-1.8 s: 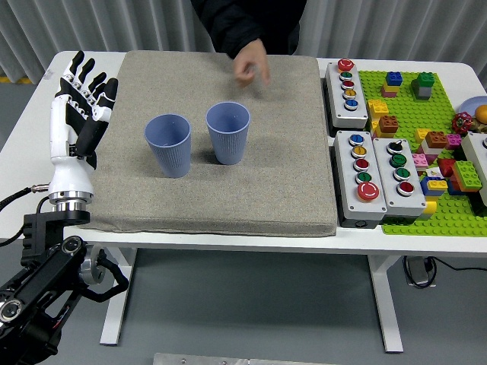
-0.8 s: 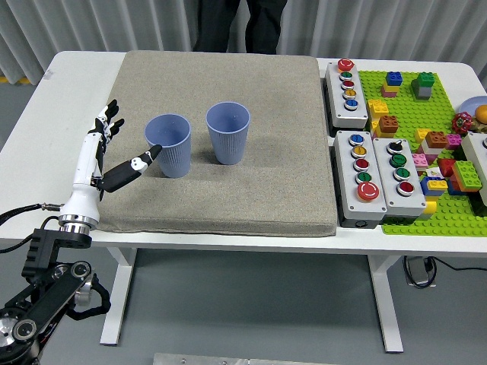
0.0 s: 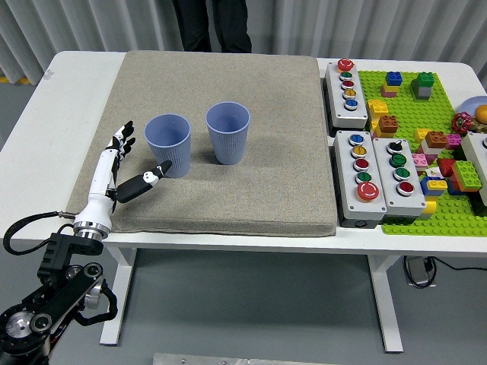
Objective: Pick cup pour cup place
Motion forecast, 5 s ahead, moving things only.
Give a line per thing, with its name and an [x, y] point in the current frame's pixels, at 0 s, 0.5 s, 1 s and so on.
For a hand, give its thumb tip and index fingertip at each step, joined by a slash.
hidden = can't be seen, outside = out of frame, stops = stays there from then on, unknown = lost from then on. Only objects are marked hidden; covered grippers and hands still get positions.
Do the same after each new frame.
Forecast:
left hand (white and black robot hand): [169, 163]/[130, 122] [179, 165]/[141, 127] [185, 164]/[148, 128] [188, 161]/[151, 125] [192, 158]/[154, 122] [196, 154]/[160, 116] [194, 151]/[160, 114] [193, 150]/[161, 118] [193, 151]/[168, 124] [193, 150]/[171, 125] [194, 144]/[173, 118]

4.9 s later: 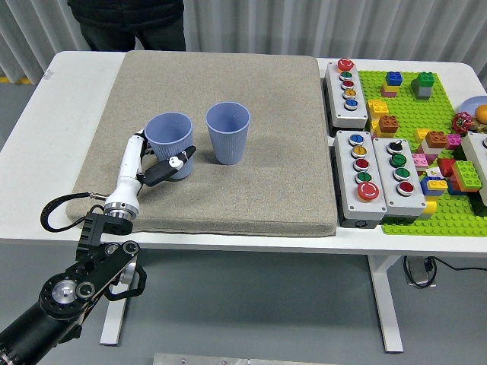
blue ribbed plastic cup: [170, 144] [175, 121] [183, 100] [188, 90] [192, 83] [193, 82] [200, 89] [202, 85] [199, 85] [196, 85] [194, 85]
left hand (white and black robot hand): [194, 148]/[173, 124] [197, 132]/[177, 100] [203, 121]/[185, 80] [206, 116]/[192, 71] [206, 109]/[197, 63] [205, 108]/[200, 60] [209, 114]/[208, 65] [211, 111]/[211, 60] [207, 110]/[208, 60] [203, 110]/[206, 60] [200, 110]/[204, 59]

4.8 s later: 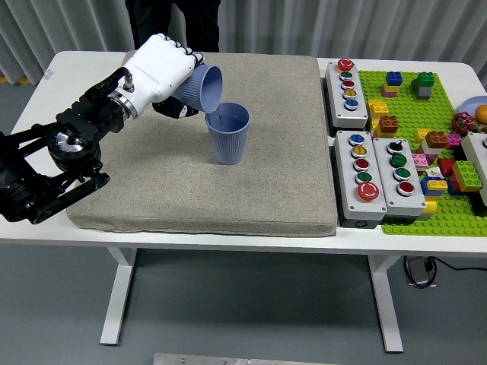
blue ribbed plastic cup: [193, 86] [196, 83] [199, 84] [200, 87] [198, 80] [188, 58] [172, 47] [168, 93] [176, 135] [174, 144] [174, 148]
left hand (white and black robot hand): [199, 111]/[203, 60] [201, 108]/[206, 57] [202, 109]/[209, 59] [203, 111]/[211, 60] [203, 105]/[208, 54] [201, 85]/[191, 32] [196, 66]/[171, 22] [194, 99]/[168, 72] [200, 139]/[177, 113] [199, 149]/[176, 124] [198, 154]/[176, 127]

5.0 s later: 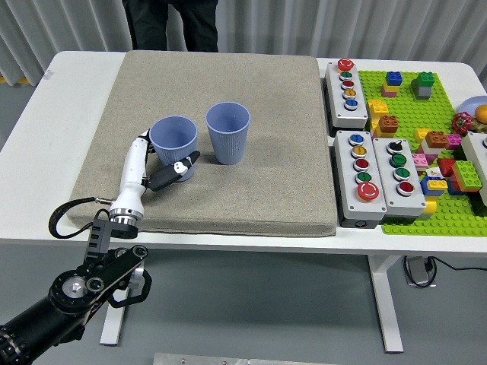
left hand (white and black robot hand): [198, 154]/[176, 127] [197, 155]/[172, 126] [192, 153]/[154, 120] [179, 148]/[137, 113] [158, 127]/[112, 91] [106, 85]/[86, 59] [65, 73]/[64, 57] [57, 71]/[53, 54] [57, 67]/[52, 48] [52, 63]/[46, 44] [51, 63]/[46, 44]

